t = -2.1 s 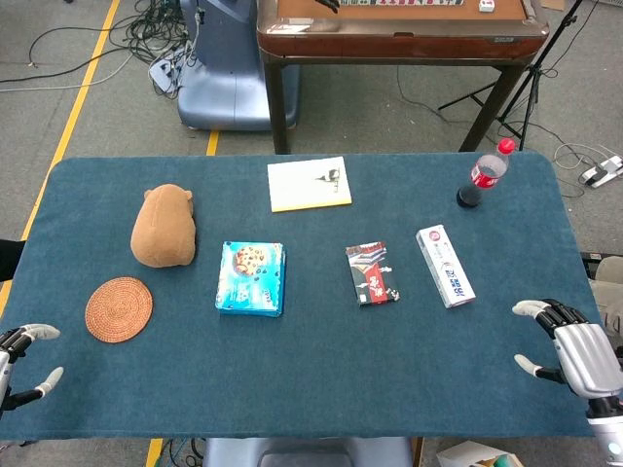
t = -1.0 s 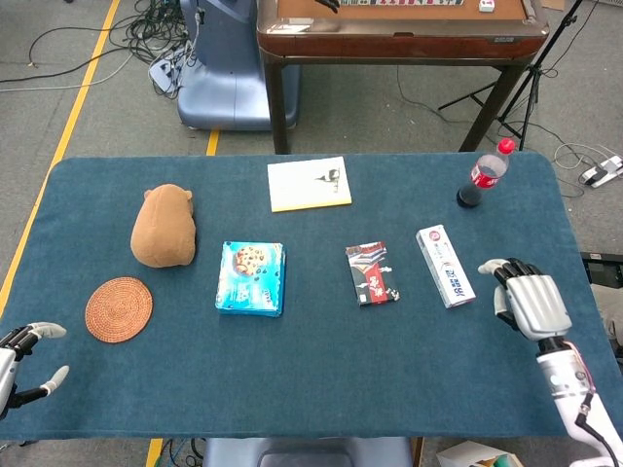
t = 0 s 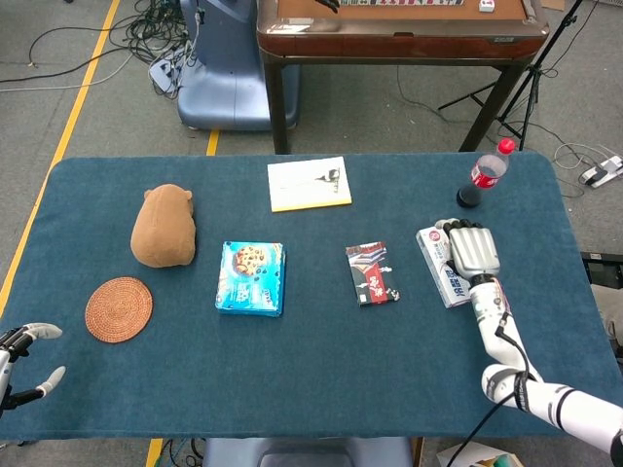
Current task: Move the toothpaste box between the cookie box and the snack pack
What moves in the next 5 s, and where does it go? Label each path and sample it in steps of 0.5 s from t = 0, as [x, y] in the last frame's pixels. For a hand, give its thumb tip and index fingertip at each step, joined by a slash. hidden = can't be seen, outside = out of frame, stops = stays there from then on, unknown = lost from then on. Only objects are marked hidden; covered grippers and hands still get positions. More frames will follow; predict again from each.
white toothpaste box: [446, 266] [446, 266] [446, 266] [447, 267] [456, 275] [462, 290] [464, 308] [465, 322] [461, 329] [449, 342] [444, 351]
right robot hand: [451, 245]/[437, 225] [439, 235]/[429, 217] [434, 233]/[425, 215] [429, 239]/[420, 221] [441, 244]/[431, 227] [456, 255]/[446, 237] [465, 270]/[453, 253] [479, 286]/[467, 268] [493, 305]/[480, 286] [496, 328]/[480, 308] [504, 348]/[485, 327]

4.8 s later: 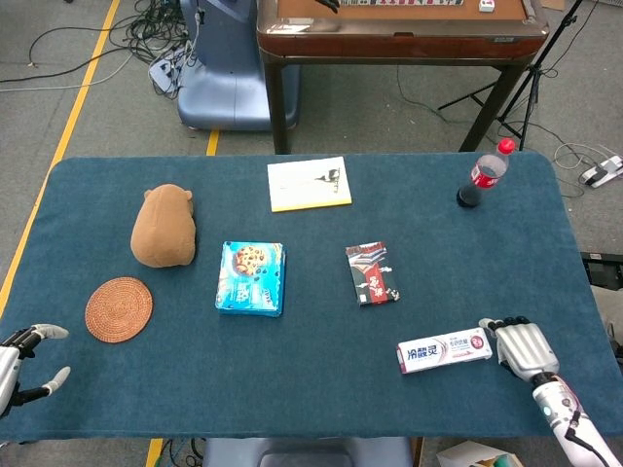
white toothpaste box: [444, 350] [443, 353] [437, 354] [427, 356] [412, 362] [406, 369] [398, 371] [381, 372] [359, 374] [348, 374] [348, 374]
right robot hand: [499, 343]/[481, 324] [509, 354]/[488, 333] [506, 365]/[483, 341] [497, 372]/[472, 347] [481, 378]/[454, 354] [476, 384]/[448, 360] [467, 383]/[437, 360] [449, 382]/[418, 360] [427, 383]/[397, 363] [422, 380]/[391, 360] [420, 373]/[387, 351]

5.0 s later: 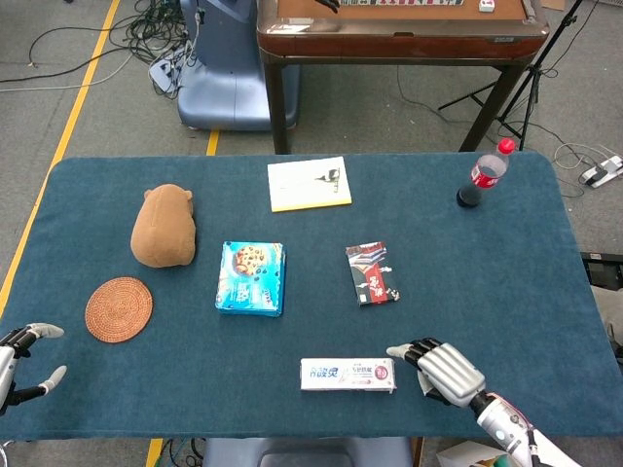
white toothpaste box: [348, 374] [348, 374] [348, 374] [348, 374] [348, 374] [349, 370] [348, 358] [339, 349] [332, 344] stops
left robot hand: [65, 368]/[63, 333] [62, 366]/[59, 332] [62, 366]/[58, 332] [62, 366]/[58, 332] [57, 364]/[53, 330] stops
right robot hand: [420, 373]/[387, 351] [407, 393]/[375, 376] [403, 402]/[376, 386] [398, 411]/[371, 398] [386, 408]/[360, 399] [387, 398]/[363, 388] [386, 380]/[365, 367] [377, 368]/[356, 354] [371, 364]/[349, 350] [388, 356]/[368, 340] [396, 346]/[376, 328]

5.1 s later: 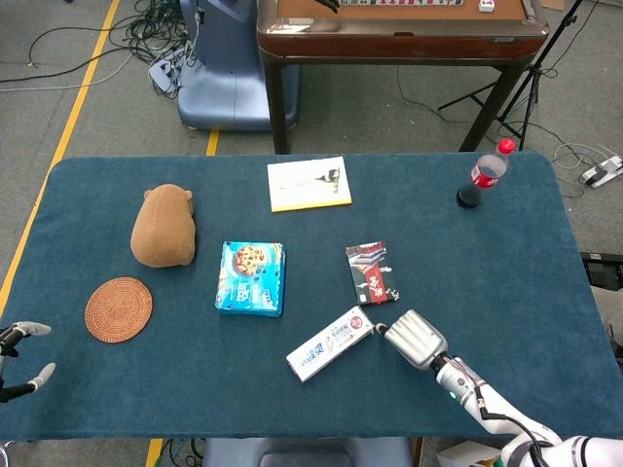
white toothpaste box: [331, 343] [325, 346] [323, 346] [313, 347] [308, 342] [308, 342] [308, 342] [308, 342] [308, 342] [308, 342] [314, 334]
left robot hand: [54, 365]/[51, 331] [54, 364]/[50, 330] [55, 365]/[51, 331] [53, 364]/[49, 331] [53, 364]/[48, 331] [53, 364]/[49, 330] [49, 363]/[45, 329] [46, 363]/[41, 329] stops
right robot hand: [397, 343]/[378, 326] [389, 346]/[369, 329] [389, 351]/[368, 336] [370, 343]/[349, 328] [361, 330]/[341, 313] [364, 358]/[337, 344] [342, 385]/[315, 375] [324, 399]/[296, 392] [313, 400]/[284, 393] [312, 396]/[285, 389] [325, 389]/[299, 381]

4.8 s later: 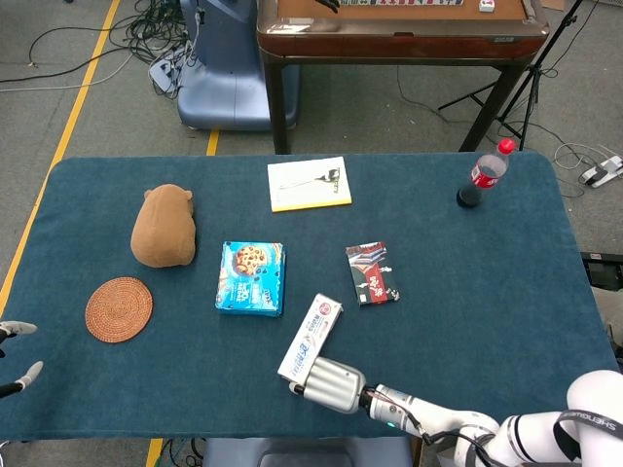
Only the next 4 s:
white toothpaste box: [311, 339] [318, 326] [324, 313] [322, 299] [322, 286] [325, 280] stops
left robot hand: [42, 363]/[36, 329] [44, 363]/[39, 329] [47, 364]/[42, 330] [47, 364]/[41, 329] [46, 363]/[40, 329] [46, 363]/[41, 329] [47, 364]/[43, 330] [52, 364]/[47, 329] [56, 364]/[52, 329]
right robot hand: [317, 392]/[291, 385] [336, 383]/[310, 373] [349, 369]/[323, 358] [341, 353]/[317, 342] [343, 340]/[320, 327] [351, 335]/[328, 321] [363, 339]/[335, 323] [410, 340]/[381, 316] [456, 336]/[429, 307]

